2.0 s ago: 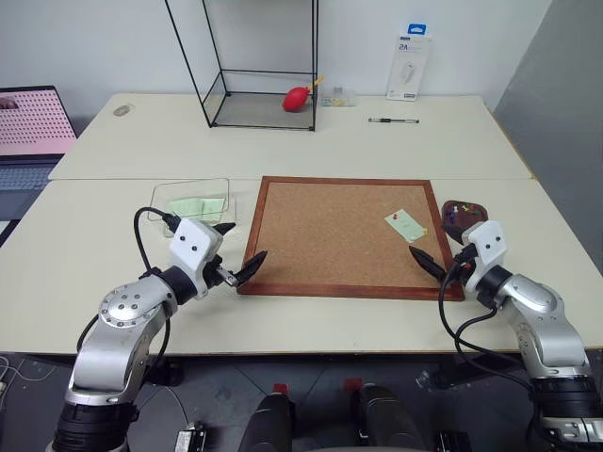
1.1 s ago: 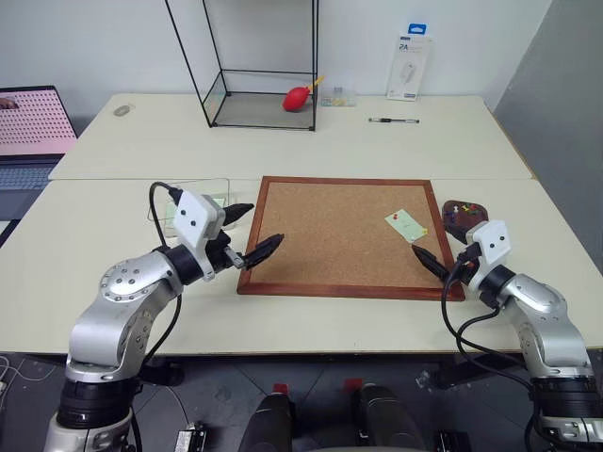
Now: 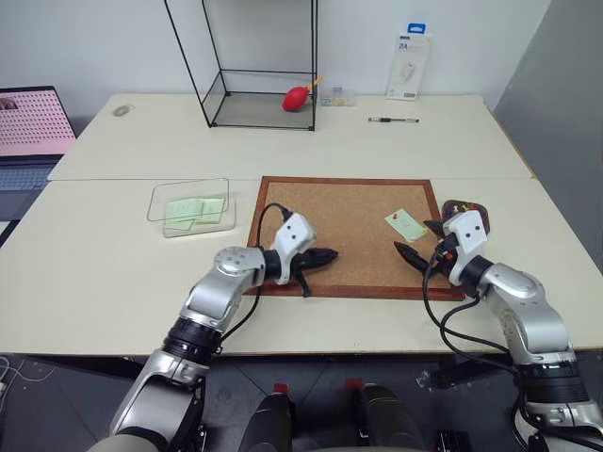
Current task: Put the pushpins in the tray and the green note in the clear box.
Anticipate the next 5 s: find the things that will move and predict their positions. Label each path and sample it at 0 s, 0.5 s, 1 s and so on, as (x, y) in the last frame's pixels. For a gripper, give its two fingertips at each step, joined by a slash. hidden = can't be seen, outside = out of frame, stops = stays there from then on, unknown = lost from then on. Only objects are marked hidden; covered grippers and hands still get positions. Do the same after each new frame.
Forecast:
right gripper: (394, 242)/(423, 221) (378, 211)/(406, 196) (386, 211)/(399, 203) (391, 209)/(395, 206) (393, 198)/(406, 190) (390, 205)/(412, 192) (394, 213)/(407, 205) (397, 208)/(401, 205) (396, 209)/(401, 205) (393, 217)/(401, 212) (389, 217)/(398, 212)

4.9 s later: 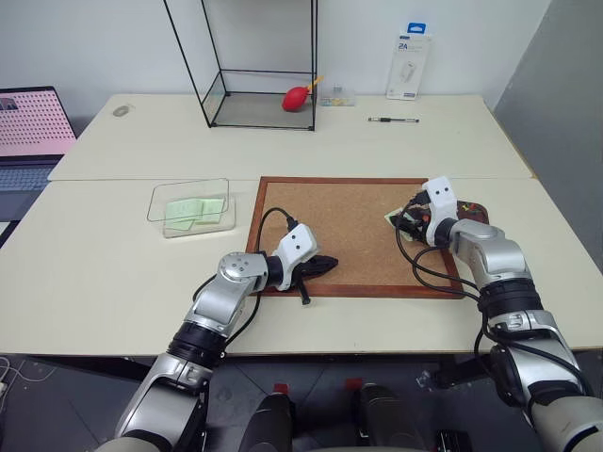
red pushpin: (394, 217) (394, 216) (395, 214) (406, 201) (433, 197) hidden hidden hidden hidden hidden hidden
right gripper: (389, 218)/(399, 212) (391, 216)/(395, 214) (393, 213)/(397, 211) (403, 200)/(407, 198) (434, 199)/(438, 196) (441, 205)/(447, 202) (449, 212)/(455, 208) (432, 220)/(440, 216) (415, 226)/(421, 224) (415, 218)/(418, 216) (448, 211)/(451, 209)

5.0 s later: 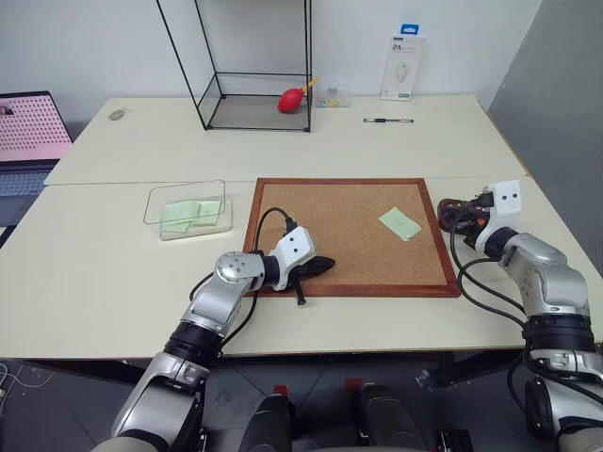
green note: (399, 223) (399, 223) (399, 223) (399, 223) (400, 223) (401, 220) (399, 217) (393, 213) (384, 210) (377, 210) (371, 208)
left gripper: (334, 260)/(335, 263) (334, 260)/(335, 263) (334, 260)/(335, 263) (334, 260)/(334, 263) (334, 260)/(334, 263) (334, 259)/(335, 262) (342, 231)/(347, 241) (357, 204)/(368, 226) (374, 196)/(385, 222) (374, 206)/(380, 220) (372, 211)/(375, 216)
right gripper: (448, 211)/(451, 209) (435, 217)/(445, 212) (422, 223)/(439, 215) (408, 231)/(422, 223) (405, 235)/(413, 229) (402, 227)/(406, 223) (397, 216)/(399, 212) (388, 212)/(390, 208) (379, 209)/(382, 204) (374, 207)/(377, 204) (372, 204)/(375, 200)

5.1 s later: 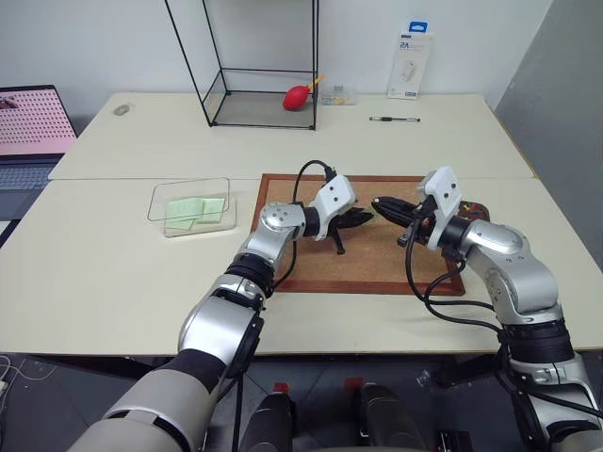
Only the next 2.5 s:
green note: (369, 208) (364, 207) (341, 203) (339, 198) (244, 195) (149, 192)
left gripper: (371, 212)/(374, 215) (363, 209)/(366, 212) (340, 206)/(343, 209) (338, 201)/(341, 203) (245, 197)/(248, 200) (153, 193)/(155, 196)
right gripper: (371, 203)/(375, 199) (405, 181)/(409, 176) (452, 227)/(461, 216) (449, 222)/(457, 212) (381, 226)/(389, 208) (313, 230)/(320, 203)

